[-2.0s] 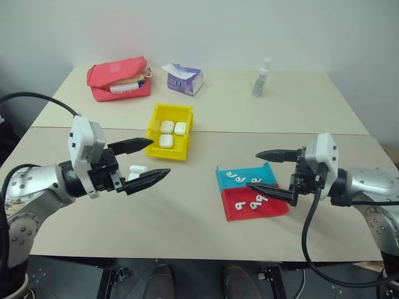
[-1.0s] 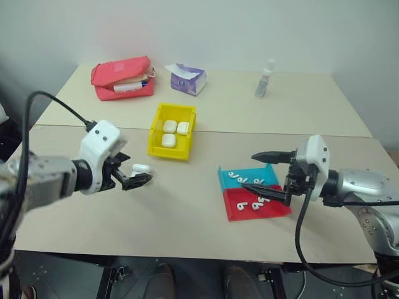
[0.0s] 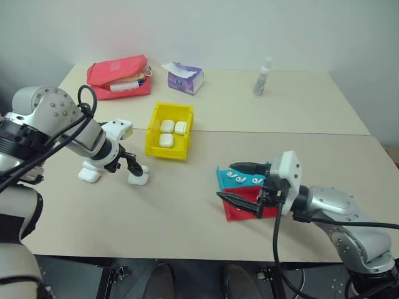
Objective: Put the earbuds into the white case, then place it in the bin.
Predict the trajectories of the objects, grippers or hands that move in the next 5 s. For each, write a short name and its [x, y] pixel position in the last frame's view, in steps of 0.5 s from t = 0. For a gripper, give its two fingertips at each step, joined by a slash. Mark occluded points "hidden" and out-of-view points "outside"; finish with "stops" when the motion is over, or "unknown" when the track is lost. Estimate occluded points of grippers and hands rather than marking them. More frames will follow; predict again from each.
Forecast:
white earbud charging case: [138, 175] [138, 175] [138, 175] [138, 175] [139, 175] [141, 174] [141, 131] [178, 119] [191, 138] [193, 139] [194, 140]
left gripper: [121, 167]/[142, 174] [124, 171]/[145, 178] [127, 177]/[148, 183] [129, 178]/[151, 183] [131, 178]/[152, 182] [133, 178]/[150, 180] [133, 130]/[155, 138] [180, 111]/[193, 137] [193, 131]/[206, 157] [195, 132]/[209, 157] [196, 132]/[211, 157]
right gripper: [229, 166]/[216, 193] [226, 168]/[214, 196] [226, 171]/[215, 202] [226, 174]/[215, 206] [226, 176]/[216, 208] [226, 178]/[216, 210] [234, 169]/[225, 200] [244, 151]/[236, 183] [257, 175]/[255, 190] [260, 186]/[259, 203] [257, 193]/[258, 211]

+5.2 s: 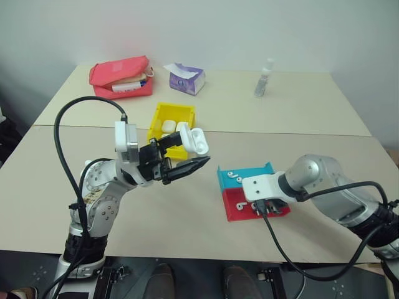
white earbud charging case: [195, 140] [196, 140] [196, 141] [198, 136] [199, 134] [201, 133] [203, 135] [206, 138] [206, 138] [209, 139] [212, 139]
white earbud: [255, 205] [255, 205] [255, 205] [250, 150] [236, 116] [216, 107] [205, 116] [208, 126] [210, 130] [213, 132] [216, 131]
left gripper: [196, 133]/[211, 158] [197, 133]/[212, 158] [198, 134]/[212, 159] [200, 129]/[215, 154] [202, 127]/[214, 153] [204, 127]/[215, 153] [206, 129]/[217, 156] [208, 131]/[218, 158] [209, 131]/[218, 158] [212, 132]/[222, 160] [215, 131]/[225, 159]
right gripper: [256, 195]/[257, 213] [255, 198]/[256, 212] [254, 202]/[255, 209] [249, 147]/[246, 153] [234, 111]/[230, 117] [214, 100]/[210, 107] [203, 109]/[198, 117] [209, 116]/[203, 129] [231, 110]/[221, 133] [250, 118]/[244, 144] [248, 153]/[256, 171]

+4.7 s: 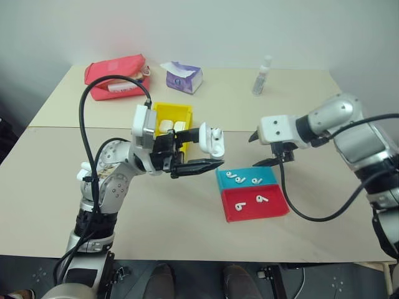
white earbud: [257, 181] [257, 181] [257, 181] [257, 181] [257, 181] [256, 181] [252, 176] [241, 156] [231, 137] [225, 135] [223, 141]
right gripper: [248, 141]/[252, 166] [249, 160]/[259, 174] [250, 169]/[259, 181] [251, 171]/[259, 183] [251, 174]/[258, 184] [252, 177]/[256, 183] [251, 173]/[252, 179] [241, 153]/[239, 160] [231, 133]/[225, 140] [226, 131]/[220, 140] [226, 135]/[220, 151]

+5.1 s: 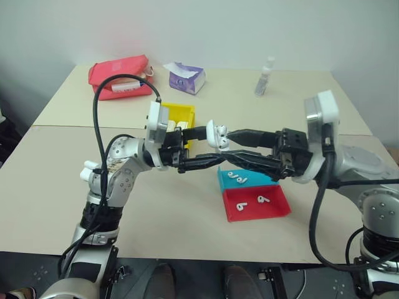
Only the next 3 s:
white earbud charging case: [218, 136] [228, 142] [233, 148] [212, 130] [182, 116] [180, 136] [181, 140]
white earbud: [222, 130] [231, 136] [238, 146] hidden hidden hidden hidden
white earbud: [223, 141] [233, 148] [239, 156] hidden hidden hidden hidden
left gripper: [221, 130]/[229, 156] [231, 135]/[239, 158] [234, 140]/[243, 164] [209, 125]/[222, 141] [172, 111]/[193, 114] [164, 122]/[185, 126] [154, 123]/[179, 138]
right gripper: [226, 135]/[220, 153] [231, 138]/[230, 140] [216, 139]/[214, 142] [237, 141]/[235, 143] [238, 138]/[237, 140] [233, 142]/[232, 144] [233, 146]/[231, 148]

